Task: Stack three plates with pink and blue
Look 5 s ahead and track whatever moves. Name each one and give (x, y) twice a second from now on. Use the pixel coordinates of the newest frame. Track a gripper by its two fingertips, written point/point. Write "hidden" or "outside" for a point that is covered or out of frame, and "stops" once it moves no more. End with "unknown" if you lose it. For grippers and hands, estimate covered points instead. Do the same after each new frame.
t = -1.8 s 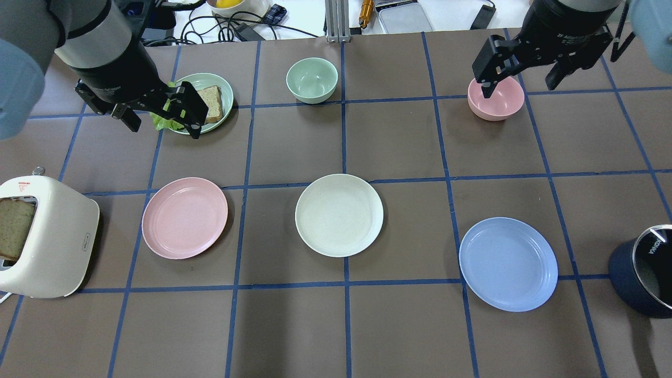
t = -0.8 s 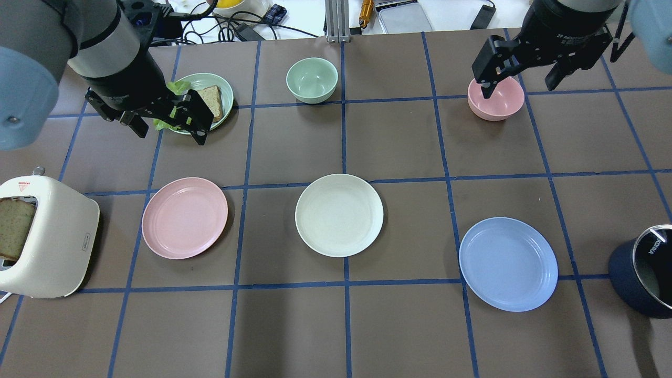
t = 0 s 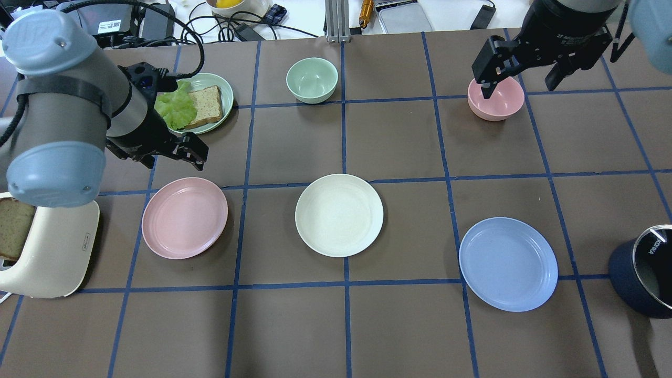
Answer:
pink plate: (185, 217) (185, 217) (185, 217) (185, 217) (185, 217) (185, 217) (184, 217) (183, 215) (178, 207) (177, 194) (185, 179)
robot's left gripper: (155, 163)/(200, 165) (160, 200)/(202, 200) (175, 217)/(214, 216) (194, 224)/(232, 222) (202, 228)/(239, 226) (211, 223)/(236, 224) (213, 222)/(235, 223) (218, 222)/(232, 223) (216, 212)/(218, 212) (213, 196)/(215, 196) (222, 186)/(224, 187)
robot's right gripper: (487, 93)/(545, 85) (487, 93)/(545, 85) (487, 93)/(545, 85) (487, 93)/(545, 85) (487, 93)/(545, 85) (487, 93)/(545, 85) (491, 96)/(549, 89) (507, 126)/(563, 119) (541, 151)/(591, 143) (550, 192)/(595, 183) (542, 241)/(583, 234)

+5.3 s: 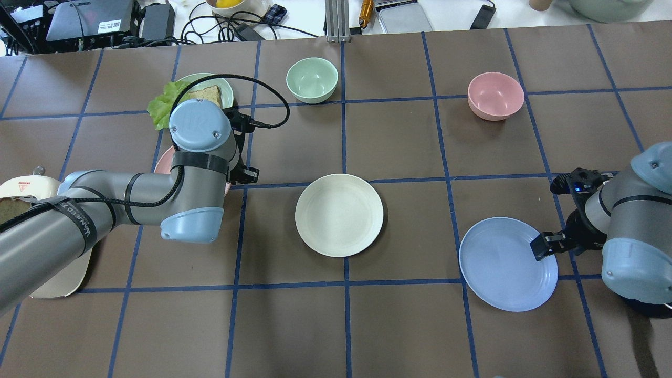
pink plate: (194, 171) (210, 157) (221, 152) (246, 151) (270, 150) (285, 156) (295, 166) (313, 185) (330, 203) (334, 207) (337, 211)
blue plate: (508, 264) (508, 264) (509, 263) (513, 261) (518, 258) (522, 246) (527, 227) (530, 216) (532, 206) stops
robot's left gripper: (233, 179)/(234, 179) (245, 164)/(247, 164) (263, 155)/(265, 156) (290, 151)/(292, 152) (318, 148)/(320, 148) (334, 149)/(336, 150) (344, 168)/(346, 168) (361, 186)/(363, 186) (369, 191)/(371, 191) (374, 197)/(376, 197) (376, 199)/(378, 199)
robot's right gripper: (537, 255)/(574, 250) (539, 256)/(564, 253) (548, 261)/(563, 260) (553, 261)/(559, 261) (560, 253)/(563, 253) (568, 239)/(570, 238) (577, 206)/(579, 206) (580, 198)/(582, 198) stops

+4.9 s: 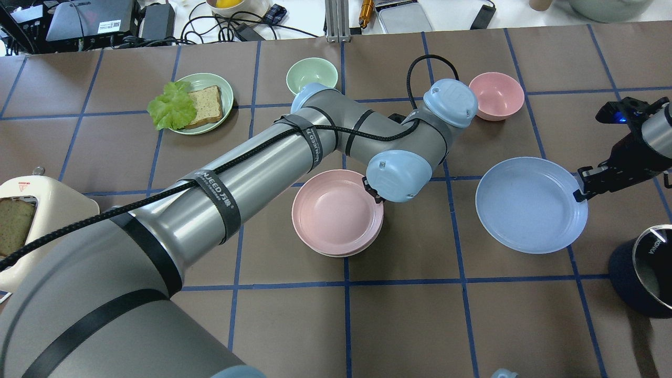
blue plate: (531, 205) (531, 205) (531, 205) (530, 205) (524, 205) (510, 205) (483, 205) (456, 204) (410, 199) (371, 200) (350, 207)
robot's left gripper: (376, 199)/(378, 199) (378, 198)/(379, 198) (380, 195)/(381, 194) (379, 196)/(380, 196) (370, 185)/(392, 183) (363, 157)/(392, 156) (360, 158)/(390, 158) (343, 150)/(378, 151) (295, 116)/(337, 118) (244, 88)/(294, 91) (207, 75)/(256, 76)
robot's right gripper: (578, 196)/(580, 196) (578, 196)/(580, 196) (577, 196)/(580, 196) (576, 195)/(578, 195) (574, 195)/(576, 195) (552, 194)/(554, 194) (509, 194)/(511, 194) (499, 195)/(501, 195) (464, 192)/(466, 192) (411, 195)/(413, 195) (390, 205)/(393, 205)

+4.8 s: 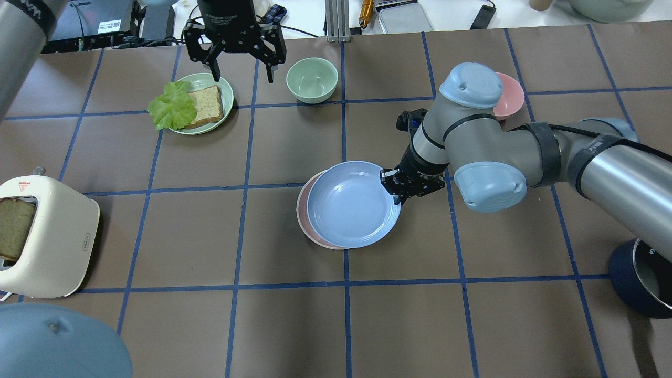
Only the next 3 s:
robot's left gripper: (220, 79)/(269, 80) (195, 69)/(244, 71) (169, 64)/(219, 66) (158, 67)/(211, 68) (160, 90)/(212, 91) (148, 99)/(200, 99) (142, 101)/(194, 103)
robot's right gripper: (398, 200)/(400, 201) (387, 207)/(389, 207) (380, 190)/(406, 189) (393, 133)/(440, 130) (447, 101)/(502, 97) (469, 115)/(527, 113) (470, 116)/(528, 115)

